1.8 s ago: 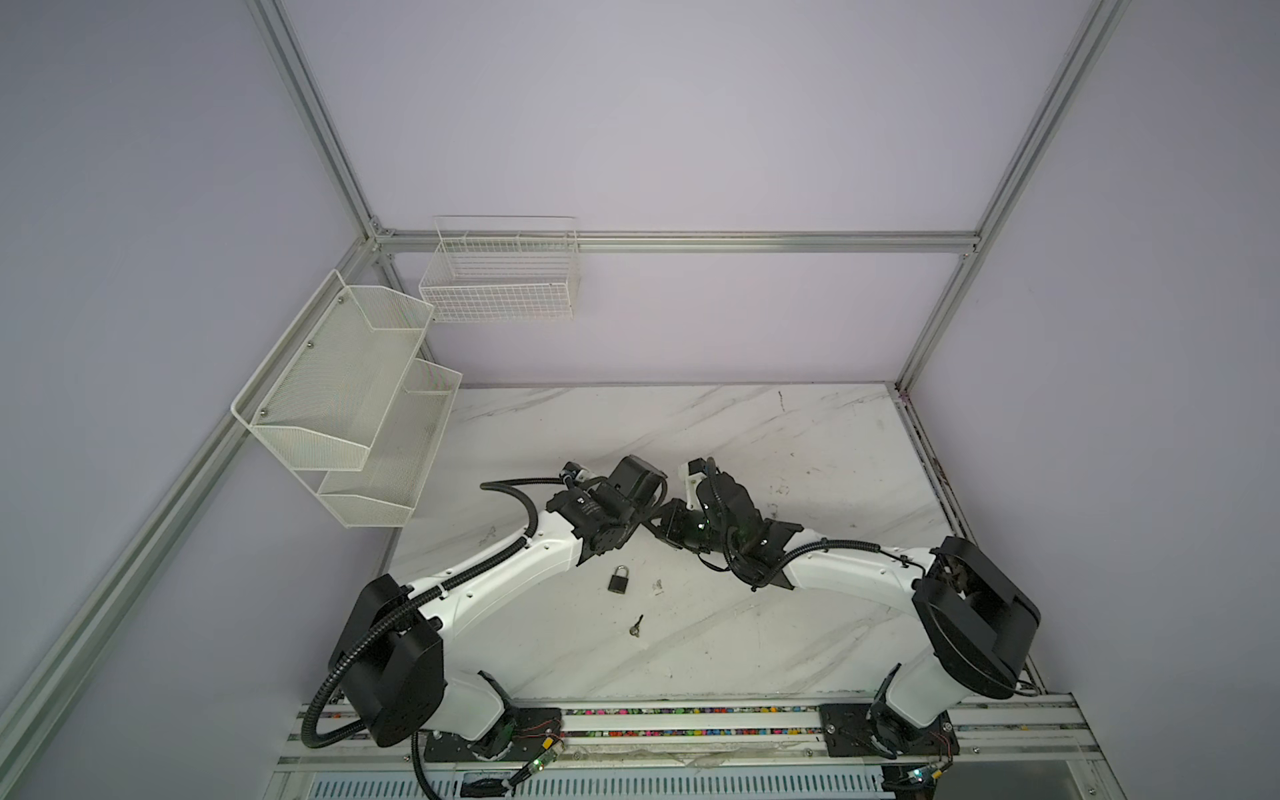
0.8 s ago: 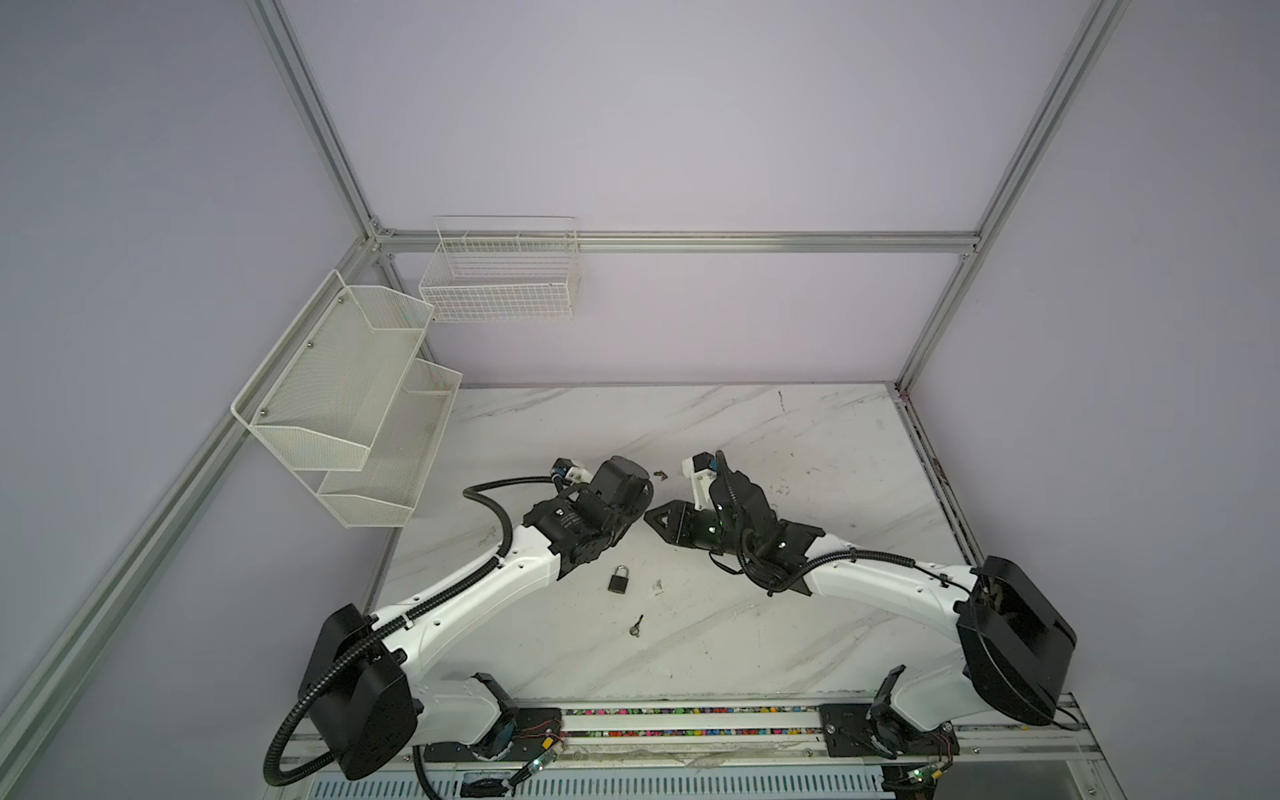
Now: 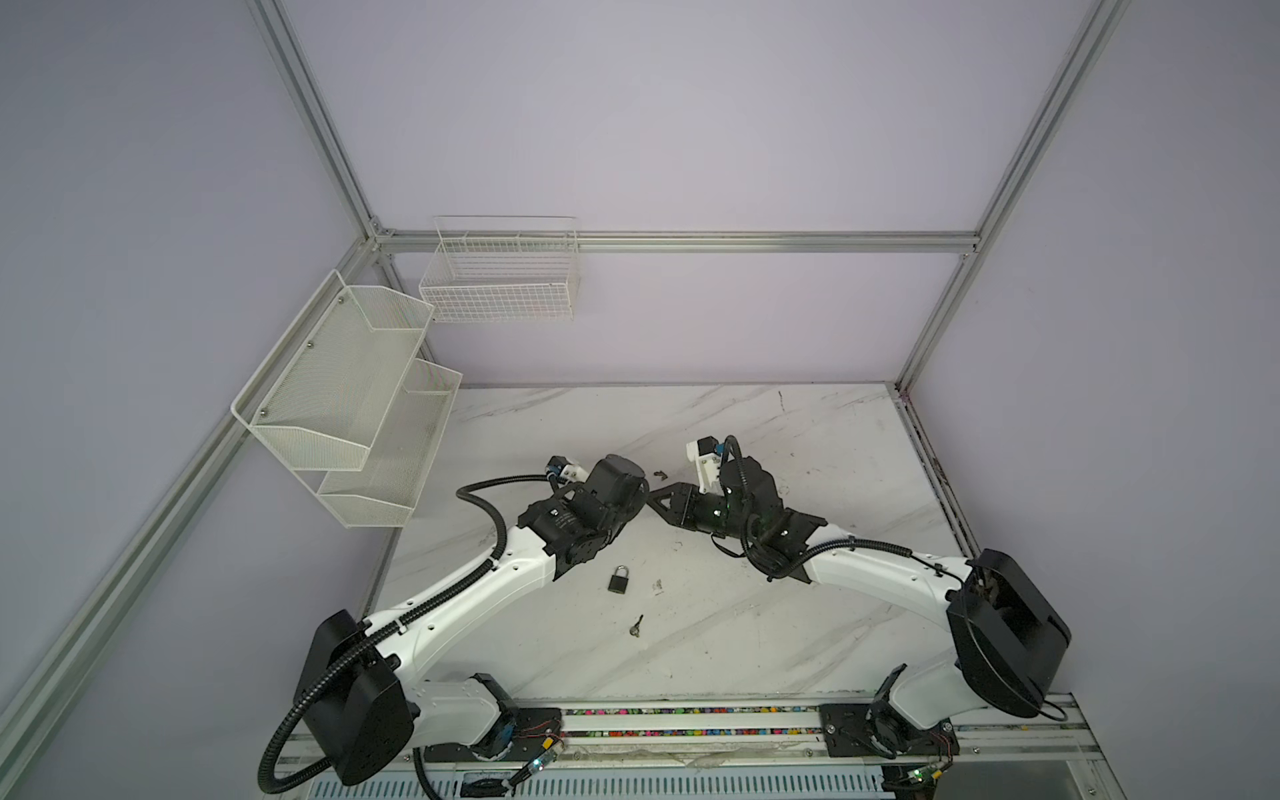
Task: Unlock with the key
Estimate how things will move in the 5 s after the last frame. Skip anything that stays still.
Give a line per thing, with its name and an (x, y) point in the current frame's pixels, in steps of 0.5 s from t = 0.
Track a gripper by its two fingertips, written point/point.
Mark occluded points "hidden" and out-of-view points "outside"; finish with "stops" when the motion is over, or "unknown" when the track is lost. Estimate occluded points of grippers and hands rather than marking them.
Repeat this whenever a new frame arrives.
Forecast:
blue padlock: hidden hidden hidden hidden hidden hidden hidden hidden hidden (620, 480) (644, 492)
robot's left gripper: (621, 495)/(628, 486) (623, 494)/(630, 485) (625, 493)/(631, 484) (630, 493)/(636, 484) (627, 485)/(633, 476) (629, 475)/(634, 465) (628, 469)/(632, 459) (627, 472)/(632, 462) (624, 487)/(632, 479) (620, 485)/(631, 483) (641, 489)/(652, 494)
robot's right gripper: (645, 498)/(652, 500) (638, 500)/(644, 502) (639, 500)/(640, 500) (639, 500)/(640, 500) (636, 493)/(637, 494) (636, 483)/(637, 484) (635, 478)/(636, 479) (638, 481)/(638, 482) (649, 489)/(657, 497) (664, 491)/(683, 497) (681, 464)/(705, 466)

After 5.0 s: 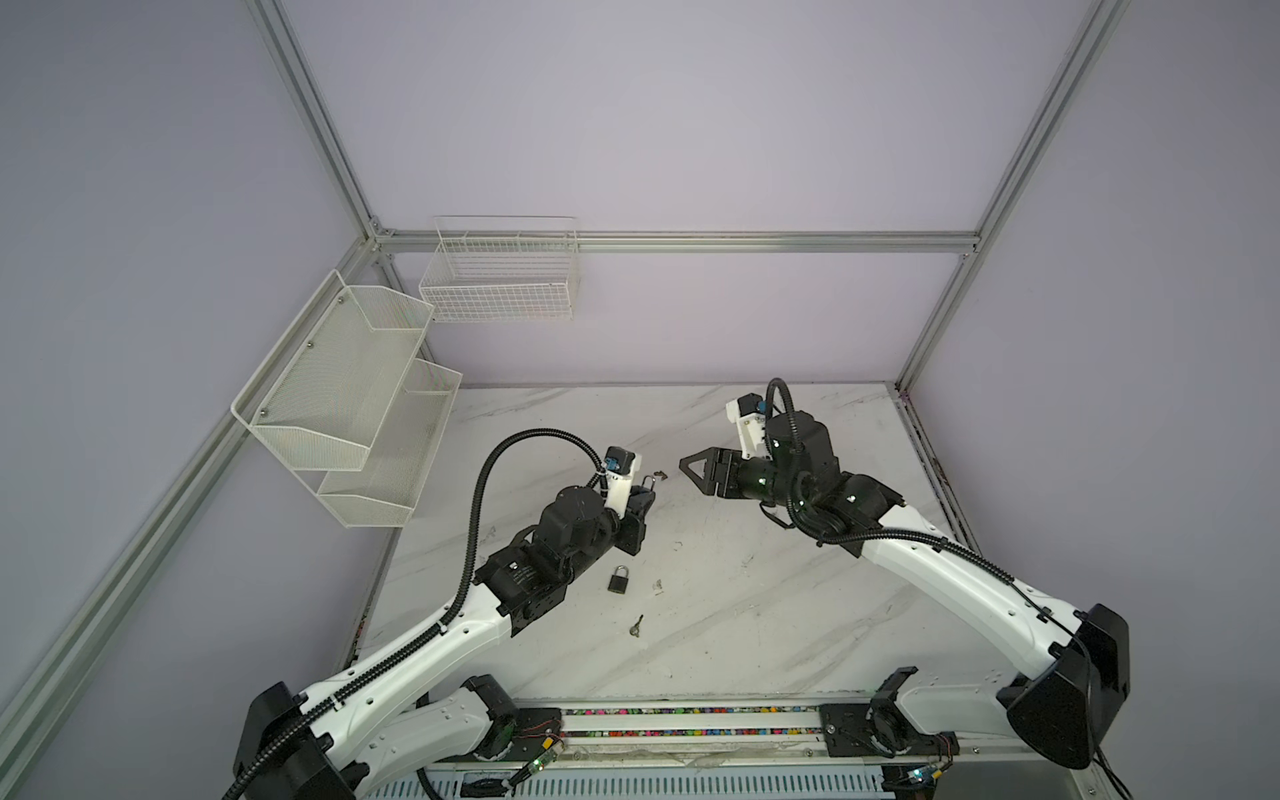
blue padlock: (644, 492) (656, 488) (659, 488) (660, 488) (659, 487) (659, 485) (656, 484) (631, 492) (608, 494) hidden (598, 546)
robot's left gripper: (641, 489)/(652, 494) (657, 487)/(667, 494) (661, 485)/(671, 492) (662, 486)/(672, 494) (662, 486)/(671, 494) (660, 485)/(669, 493) (654, 477)/(664, 484) (624, 485)/(635, 490) (601, 489)/(612, 490) (589, 520)/(600, 518) (591, 543)/(602, 542)
robot's right gripper: (681, 464)/(705, 466) (668, 466)/(696, 461) (666, 460)/(696, 450) (660, 472)/(691, 460) (668, 467)/(700, 454) (671, 468)/(704, 455) (676, 472)/(711, 459) (696, 478)/(733, 468) (690, 496)/(726, 493) (676, 507)/(709, 505) (674, 508)/(706, 507)

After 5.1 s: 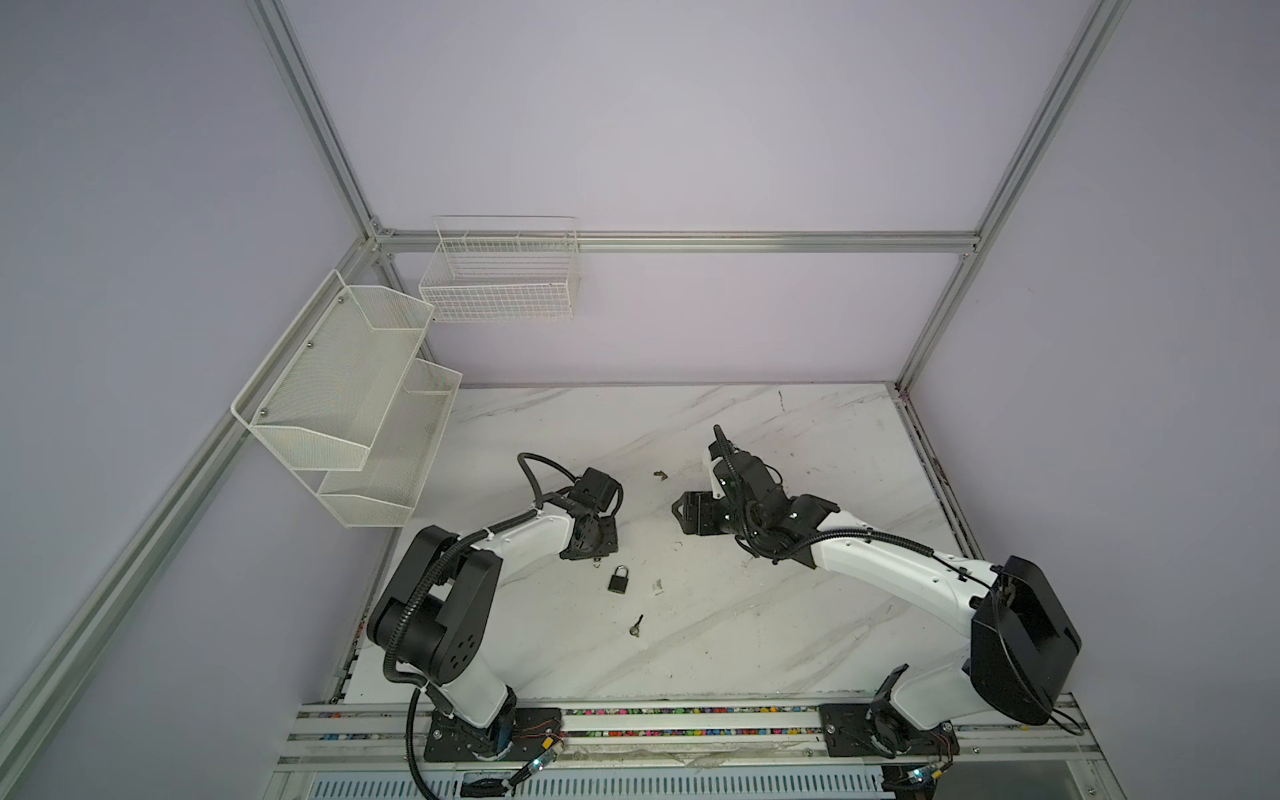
small dark key: (636, 626) (636, 626) (636, 626) hidden hidden hidden hidden hidden hidden hidden (653, 503)
robot's left gripper: (592, 546)/(602, 544) (585, 546)/(607, 542) (570, 518)/(596, 512) (559, 517)/(589, 507) (545, 527)/(576, 514) (538, 535)/(568, 520) (537, 537)/(566, 522) (538, 538)/(567, 523) (538, 538)/(567, 522) (553, 524)/(580, 509) (595, 489)/(609, 470)
robot's right gripper: (674, 508)/(706, 507) (673, 511)/(705, 510) (652, 531)/(686, 526) (609, 589)/(645, 579) (601, 617)/(638, 603) (618, 629)/(648, 618) (624, 630)/(640, 623) (628, 633)/(638, 628) (627, 620)/(629, 619) (643, 540)/(645, 539) (658, 509)/(660, 509)

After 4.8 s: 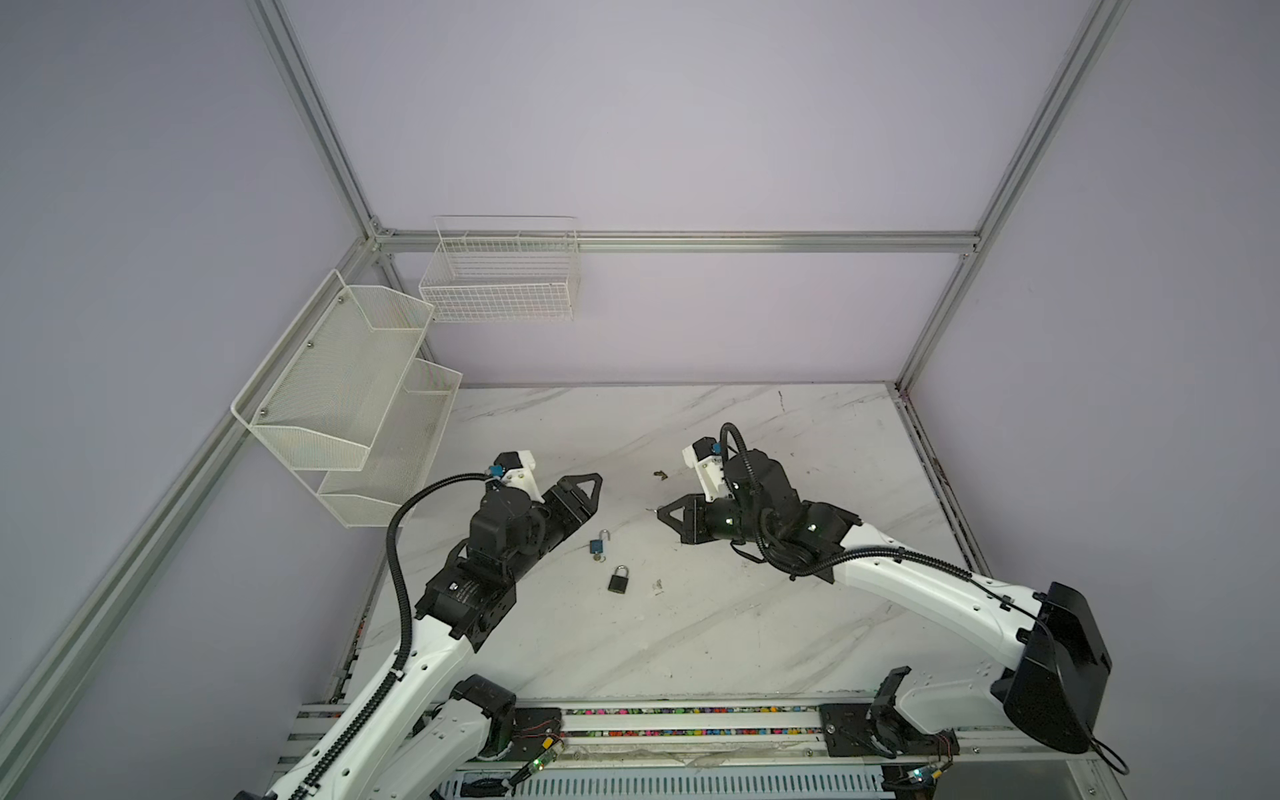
small dark key: (656, 510) (646, 488) (645, 482) (637, 478) (627, 477) (627, 479) (631, 477) (632, 477) (626, 482) (627, 488) (638, 474)
robot's left gripper: (580, 495)/(599, 477) (612, 499)/(623, 476) (634, 500)/(642, 475) (639, 490)/(638, 458) (634, 481)/(628, 448) (627, 471)/(620, 448) (626, 467)/(624, 458) (625, 463)/(625, 462) (622, 466)/(622, 464) (616, 463)/(618, 462) (633, 438)/(634, 438)
robot's right gripper: (658, 515)/(659, 515) (651, 492)/(653, 491) (648, 483)/(649, 482) (639, 484)/(640, 483) (625, 483)/(626, 482) (632, 484)/(633, 483) (638, 479)/(640, 478) (638, 480)/(640, 479) (631, 484)/(647, 474) (643, 487)/(654, 484) (644, 472)/(652, 474)

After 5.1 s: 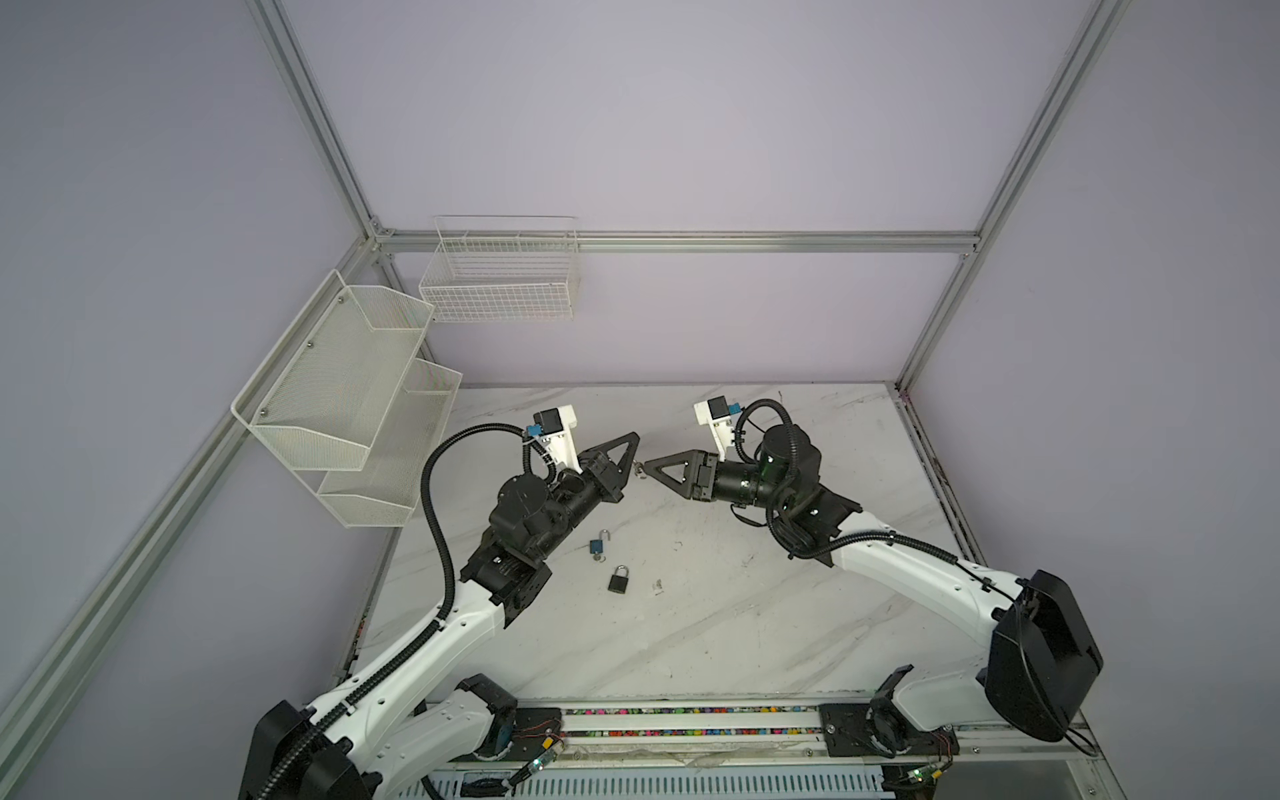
small dark key: (640, 472) (642, 466) (643, 465) (644, 464) (647, 464) (658, 481) (672, 512) (682, 538) stops
robot's left gripper: (635, 436)/(636, 436) (645, 432)/(646, 432) (647, 430)/(648, 430) (649, 428)/(650, 428) (650, 431)/(651, 431) (617, 451)/(639, 450) (590, 518)/(623, 509) (598, 561)/(634, 552) (596, 585)/(633, 583) (603, 589)/(636, 586) (618, 585)/(647, 582)
robot's right gripper: (644, 469)/(651, 470) (644, 470)/(646, 470) (645, 469)/(646, 469) (647, 465)/(647, 466) (649, 467)/(649, 467) (657, 483)/(658, 484) (675, 521)/(676, 521) (688, 551)/(690, 552) (692, 554)/(694, 554) stops

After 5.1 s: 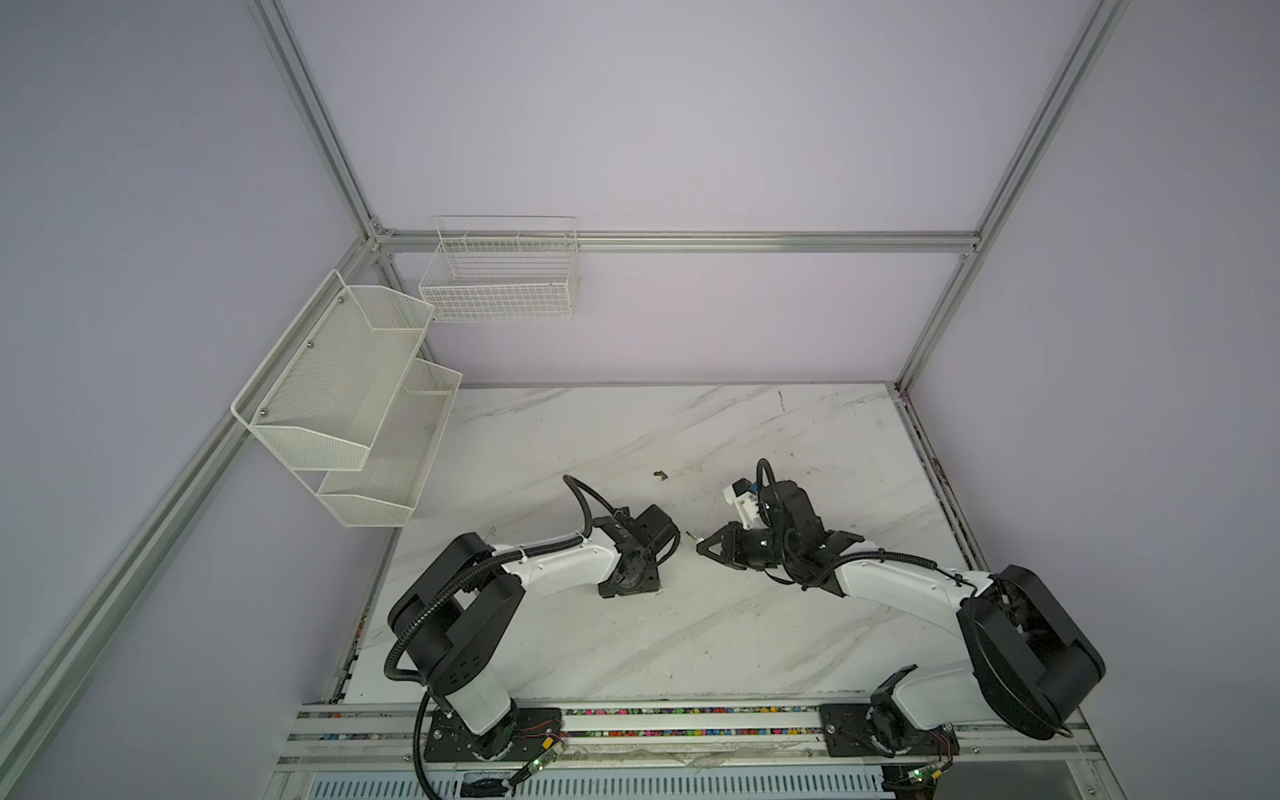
small dark key: (692, 536) (692, 536) (690, 536) (687, 532) (685, 528) (682, 524) (661, 530) (651, 530) stops
robot's left gripper: (618, 585)/(646, 581) (619, 587)/(644, 583) (621, 588)/(638, 586) (624, 589)/(639, 587) (628, 560)/(642, 554) (627, 521)/(638, 510) stops
robot's right gripper: (699, 548)/(701, 549) (698, 547)/(700, 548) (696, 546)/(698, 547) (696, 545)/(698, 545) (699, 530)/(701, 531) (689, 535)/(691, 535) (667, 539)/(669, 540) (653, 542)/(656, 543) (651, 537)/(653, 537) stops

